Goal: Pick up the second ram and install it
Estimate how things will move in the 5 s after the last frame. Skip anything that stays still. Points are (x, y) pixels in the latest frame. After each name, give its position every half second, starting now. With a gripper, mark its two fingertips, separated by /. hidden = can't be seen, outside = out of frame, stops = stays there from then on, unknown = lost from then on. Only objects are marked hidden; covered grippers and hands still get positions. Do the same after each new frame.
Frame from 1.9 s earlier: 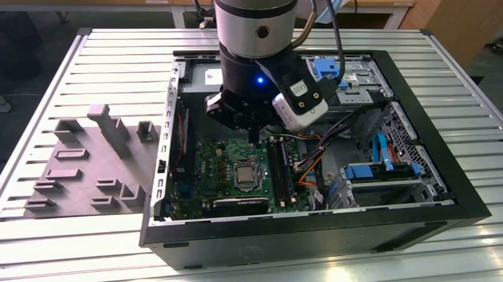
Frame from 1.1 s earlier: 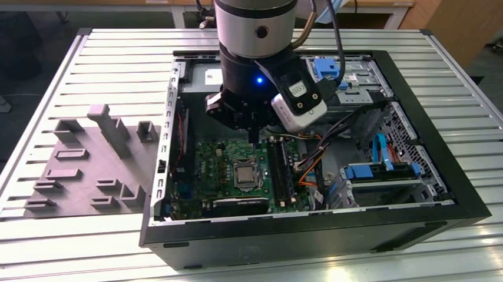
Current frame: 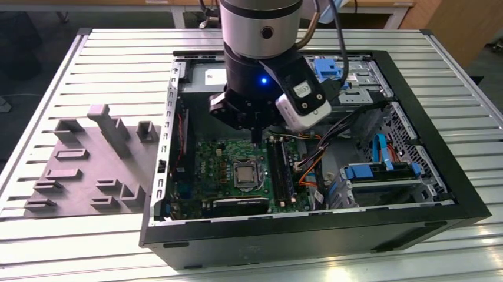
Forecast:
blue RAM stick: (257, 144) (259, 144) (260, 144) (262, 144) (263, 144) (263, 144) (264, 144) (265, 144) stops
gripper: (258, 142)/(257, 142) (260, 142)/(260, 142) (262, 142)/(261, 142) (263, 142)/(262, 142) (263, 142)/(262, 143) (264, 143)/(263, 143) (265, 143)/(264, 143) stops

